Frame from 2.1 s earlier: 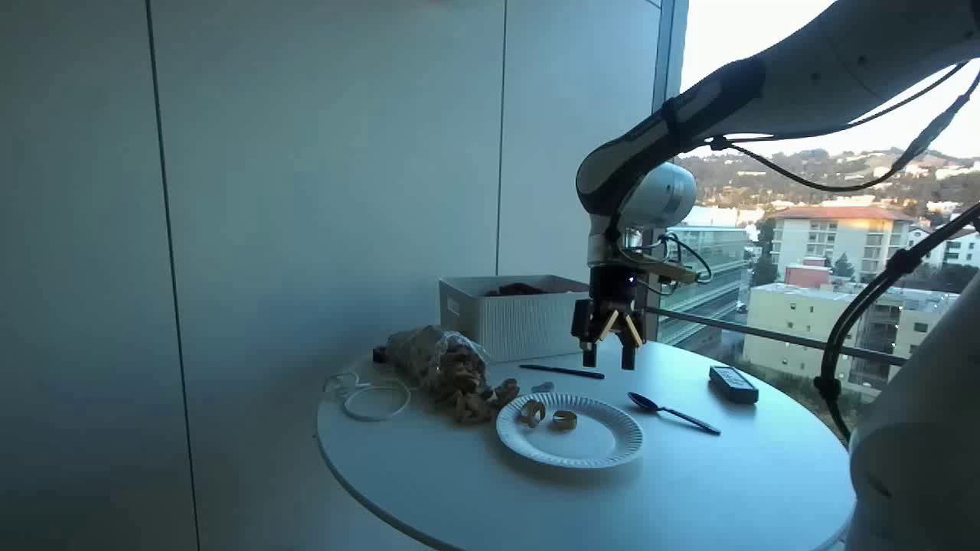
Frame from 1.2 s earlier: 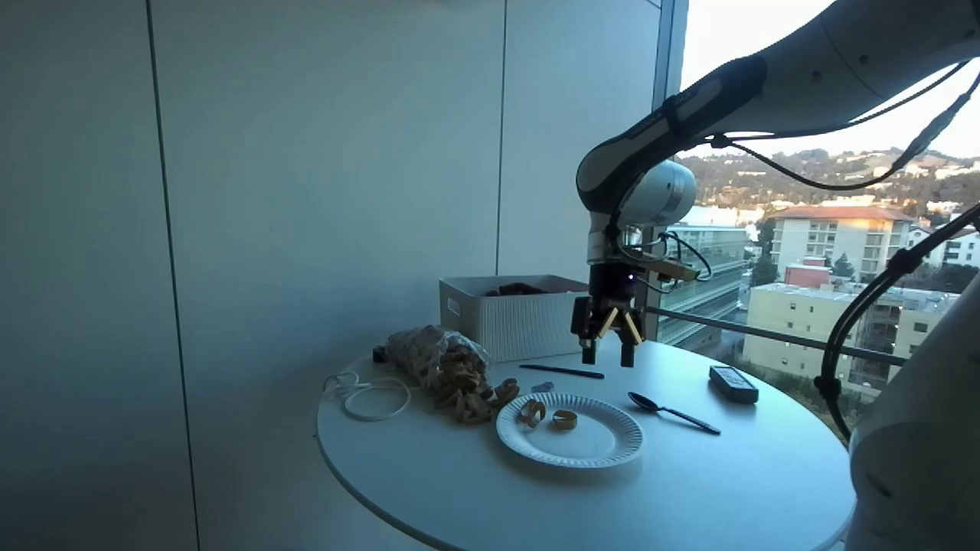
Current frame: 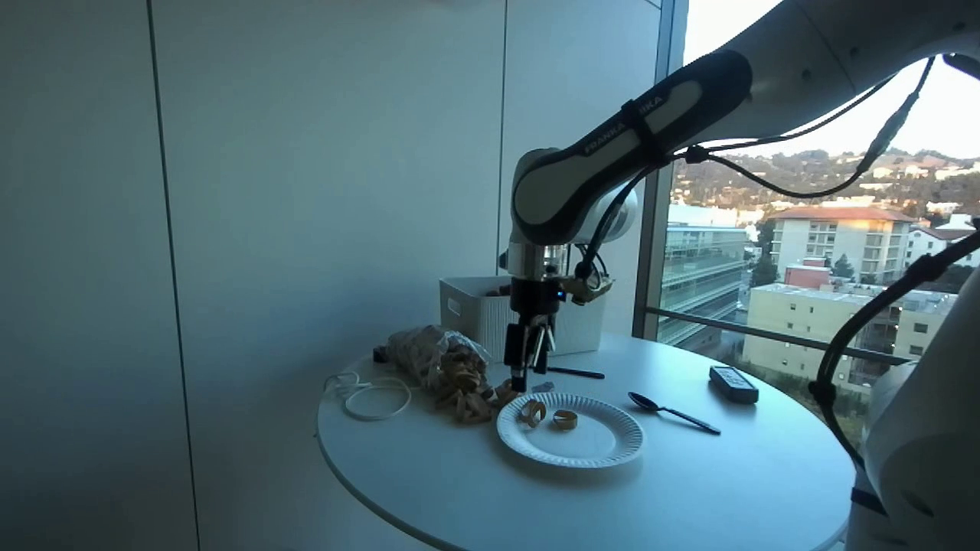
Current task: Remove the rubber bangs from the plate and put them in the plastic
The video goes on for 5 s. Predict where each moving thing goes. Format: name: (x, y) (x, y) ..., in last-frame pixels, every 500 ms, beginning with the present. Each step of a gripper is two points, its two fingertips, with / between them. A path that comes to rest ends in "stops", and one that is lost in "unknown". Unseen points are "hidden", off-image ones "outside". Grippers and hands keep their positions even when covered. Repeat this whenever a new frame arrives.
white paper plate: (570, 430) (570, 430) (570, 430) (576, 434) (582, 438) (589, 442) (596, 447) stops
tan rubber band: (505, 392) (505, 392) (505, 392) (505, 395) (505, 398) (505, 401) (499, 395) (480, 368) (462, 372) (447, 370) (439, 371)
twisted tan rubber band: (531, 413) (531, 413) (531, 413) (535, 417) (540, 422) (545, 427) stops
coiled tan rubber band: (565, 419) (565, 419) (565, 419) (569, 423) (573, 426) (577, 430) stops
gripper: (540, 373)/(521, 390) (510, 374)/(486, 391) (519, 384)/(493, 405) (514, 397)/(500, 408) (511, 397)/(508, 400) (510, 410)/(507, 413) (493, 394)/(492, 399) (481, 360)/(479, 365) (468, 368)/(467, 373) (453, 337)/(452, 341) (444, 369)/(440, 375)

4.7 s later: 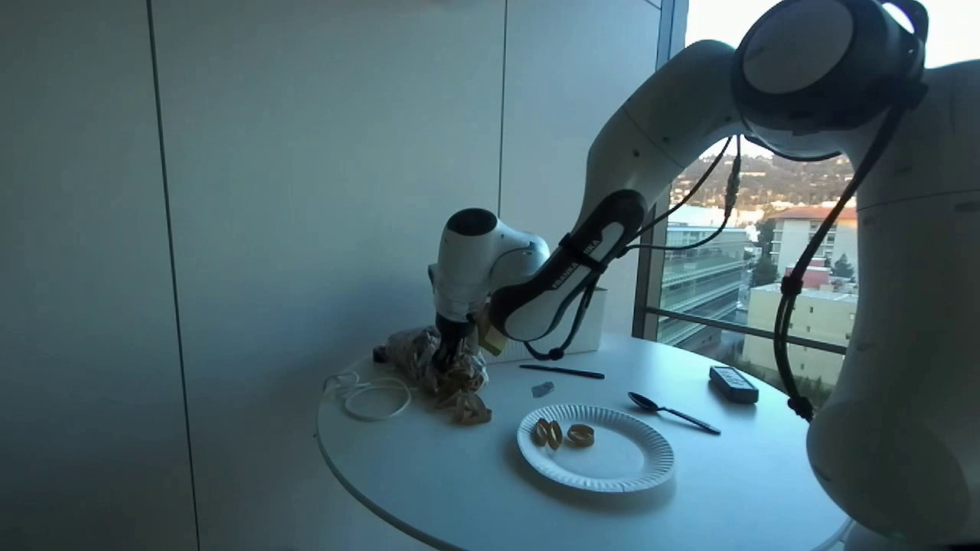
white paper plate: (596, 447) (596, 447) (596, 447) (596, 447) (596, 447) (596, 447) (596, 447) (601, 430) (611, 432) (620, 436) (624, 440)
twisted tan rubber band: (548, 433) (548, 433) (548, 433) (548, 433) (548, 433) (548, 433) (548, 433) (553, 436) (562, 438) (571, 439) (555, 416)
gripper: (449, 361)/(447, 365) (441, 361)/(431, 374) (456, 346)/(432, 373) (501, 350)/(477, 374) (539, 380)/(515, 398) (552, 391)/(528, 409) (553, 412)/(522, 429) (560, 432)/(534, 446) (555, 445)/(549, 449) (567, 453)/(566, 454) (569, 441)/(569, 443)

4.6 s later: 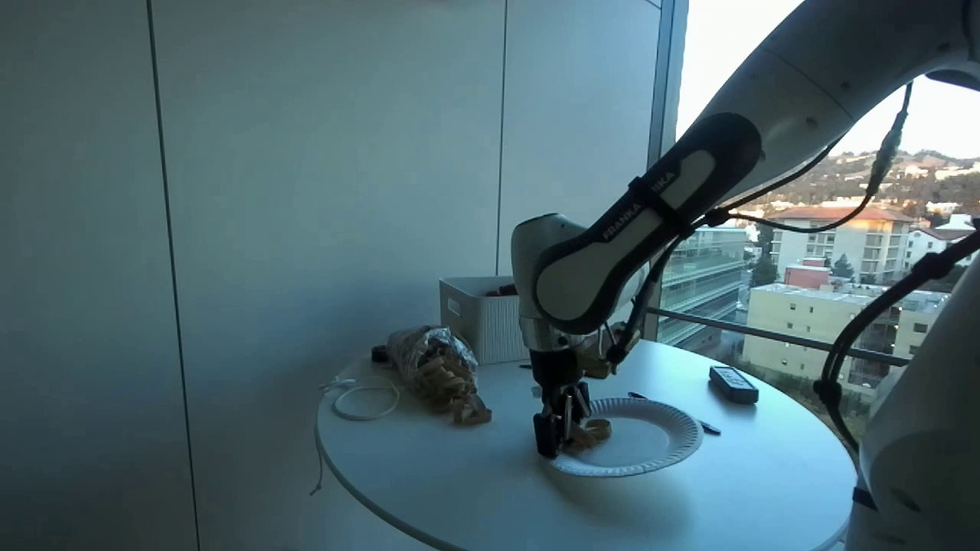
twisted tan rubber band: (573, 439) (550, 410) (528, 380) (510, 380) (485, 383) (457, 387) (446, 401) (441, 410) (436, 412) (434, 416) (429, 422)
gripper: (570, 452)/(569, 454) (560, 431)/(560, 432) (514, 381)/(514, 381) (497, 398)/(497, 398) (467, 365)/(467, 365) (450, 382)/(446, 392) (448, 375)/(435, 405) (466, 372)/(454, 412) (493, 383)/(484, 427) (494, 383)/(484, 427) (527, 342)/(509, 383)

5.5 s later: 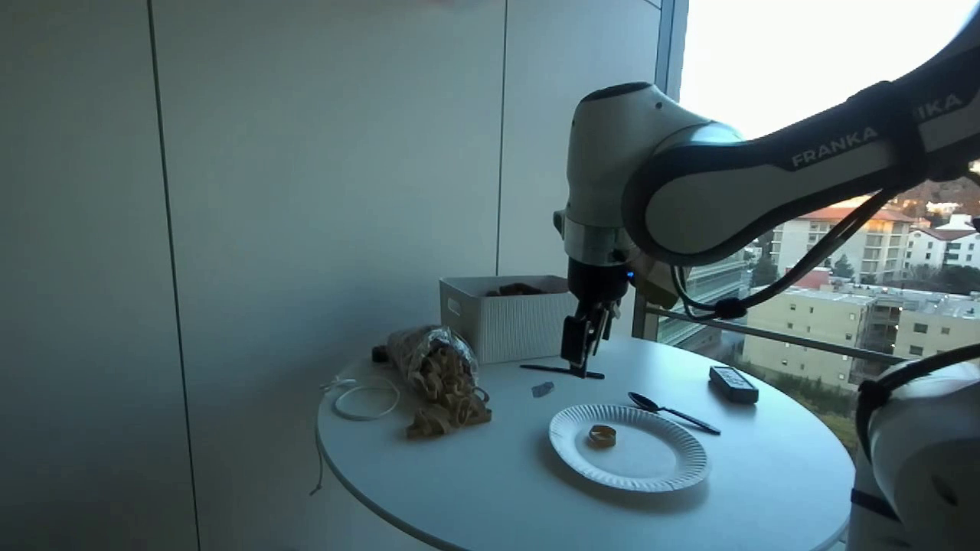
white paper plate: (628, 447) (628, 447) (628, 447) (627, 446) (625, 440) (621, 435) (620, 435) (618, 435) (617, 435) (614, 433) (606, 429)
coiled tan rubber band: (602, 435) (602, 435) (602, 435) (601, 434) (599, 430) (596, 425) (594, 425) (592, 424) (591, 424) stops
gripper: (599, 336)/(577, 371) (609, 357)/(588, 384) (605, 386)/(583, 413) (602, 403)/(579, 429) (587, 416)/(572, 429) (578, 415)/(570, 422) (578, 388)/(558, 411) (616, 389)/(591, 417) (622, 395)/(597, 421) (611, 407)/(587, 433) (587, 418)/(574, 432)

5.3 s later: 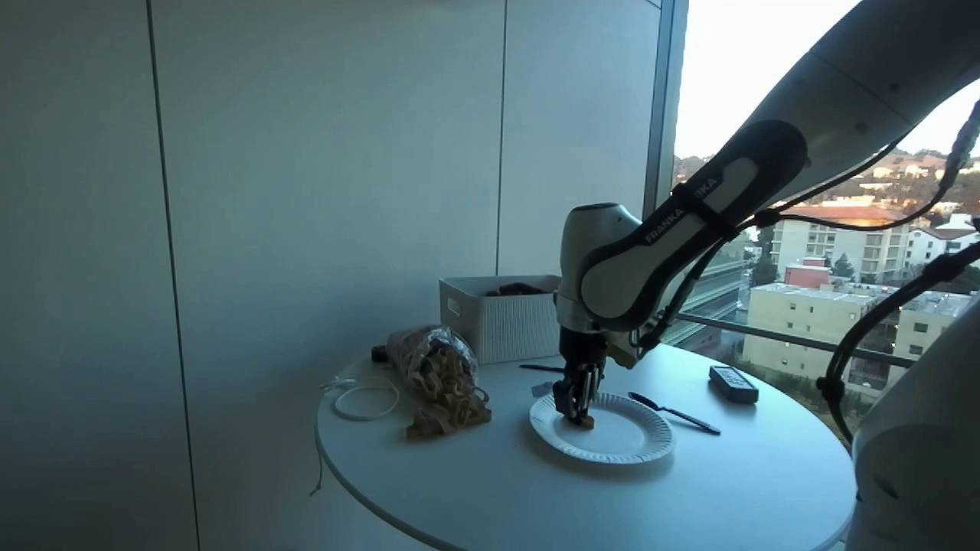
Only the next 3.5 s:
coiled tan rubber band: (582, 421) (565, 399) (527, 384) (497, 383) (484, 396) (492, 405) (511, 404) (511, 404)
gripper: (579, 417)/(573, 424) (561, 402)/(560, 404) (520, 370)/(519, 373) (480, 384)/(480, 388) (472, 390)/(472, 395) (481, 368)/(484, 399) (500, 351)/(499, 394) (543, 343)/(527, 380)

